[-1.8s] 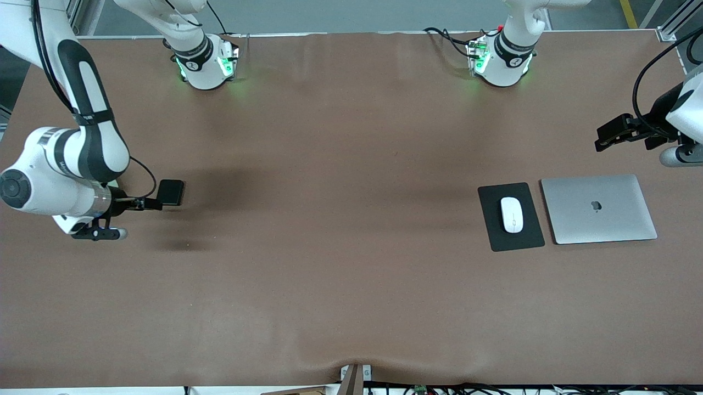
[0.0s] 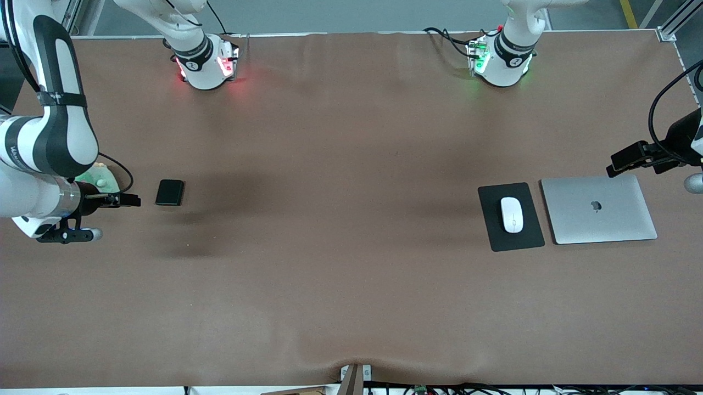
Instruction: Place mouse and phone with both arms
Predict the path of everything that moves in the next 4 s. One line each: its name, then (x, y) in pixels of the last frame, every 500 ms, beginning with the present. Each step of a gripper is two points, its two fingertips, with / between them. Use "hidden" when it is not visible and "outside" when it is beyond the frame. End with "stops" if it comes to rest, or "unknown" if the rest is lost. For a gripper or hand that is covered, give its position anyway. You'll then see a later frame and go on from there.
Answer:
robot's left gripper: (610, 174)/(654, 170) (611, 174)/(654, 170) (613, 174)/(656, 170) (621, 167)/(665, 163) (635, 156)/(681, 151) stops
robot's right gripper: (109, 205)/(141, 204) (105, 203)/(137, 202) (103, 202)/(136, 201) (103, 202)/(136, 201) (100, 200)/(133, 199) (99, 198)/(132, 197) (13, 169)/(59, 167) (27, 177)/(71, 175) (78, 169)/(122, 170)

